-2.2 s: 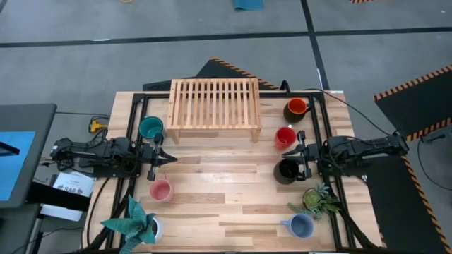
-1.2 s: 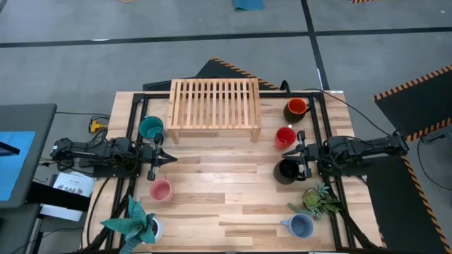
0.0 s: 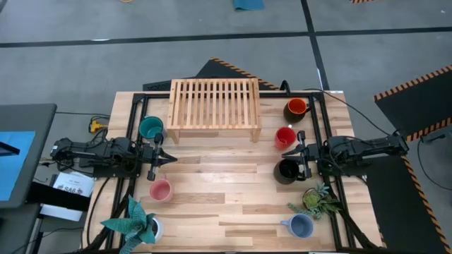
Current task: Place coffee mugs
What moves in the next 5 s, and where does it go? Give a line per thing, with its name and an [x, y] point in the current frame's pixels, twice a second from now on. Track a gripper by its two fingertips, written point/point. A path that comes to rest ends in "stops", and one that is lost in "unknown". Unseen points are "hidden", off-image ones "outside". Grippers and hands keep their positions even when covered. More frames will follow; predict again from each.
robot's left gripper: [177, 160]/[177, 160] [177, 160]/[177, 160] [177, 160]/[177, 160] [177, 161]/[177, 161] [177, 160]/[177, 160] [177, 160]/[177, 160] [177, 160]/[177, 160] [177, 160]/[177, 160] [176, 156]/[176, 156] [165, 124]/[169, 132] [146, 127]/[153, 135]

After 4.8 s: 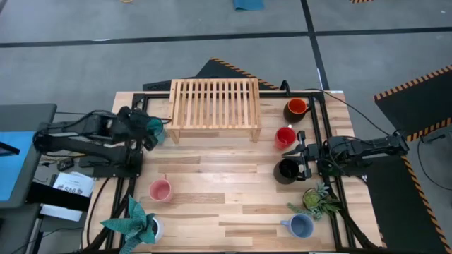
teal mug: [152, 130] [152, 130] [152, 130] [152, 130] [151, 129] [150, 125] [161, 105] [178, 86] [183, 85] hidden hidden
robot's left gripper: [150, 120]/[156, 128] [150, 132]/[156, 140] [152, 134]/[157, 142] [151, 136]/[156, 144] [153, 137]/[155, 140] [154, 131]/[154, 131] [147, 111]/[147, 111] [177, 91]/[177, 91] [182, 88]/[182, 89] stops

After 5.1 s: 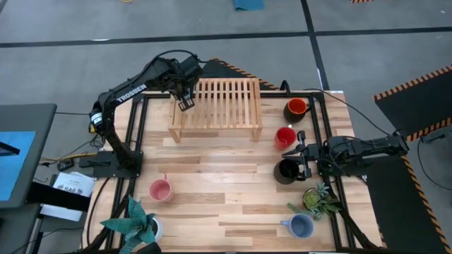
robot's left gripper: [180, 89]/[181, 91] [181, 88]/[181, 90] [182, 89]/[183, 92] [183, 85]/[187, 93] [198, 88]/[201, 96] [188, 121]/[188, 131] [177, 130]/[176, 140] stops
robot's right gripper: [282, 157]/[282, 155] [282, 157]/[282, 155] [282, 157]/[282, 155] [282, 157]/[282, 155] [282, 157]/[282, 155] [282, 156]/[282, 155] [312, 131]/[312, 129] [284, 132]/[287, 126] [277, 144]/[281, 137] [278, 147]/[283, 141] [281, 146]/[282, 145]

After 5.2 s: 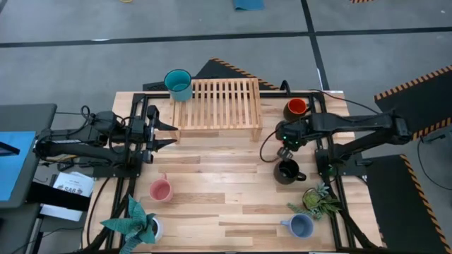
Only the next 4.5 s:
red mug: [285, 138] [260, 119] [234, 101] [217, 90] [215, 90] [214, 89] [213, 88] stops
robot's right gripper: [285, 144]/[285, 143] [259, 112]/[259, 111] [218, 100]/[218, 99] [212, 99]/[212, 98] [213, 100]/[213, 99] [211, 100]/[213, 97] [206, 98]/[209, 91] [205, 94]/[208, 87] [219, 102]/[220, 96] [226, 117]/[227, 112]

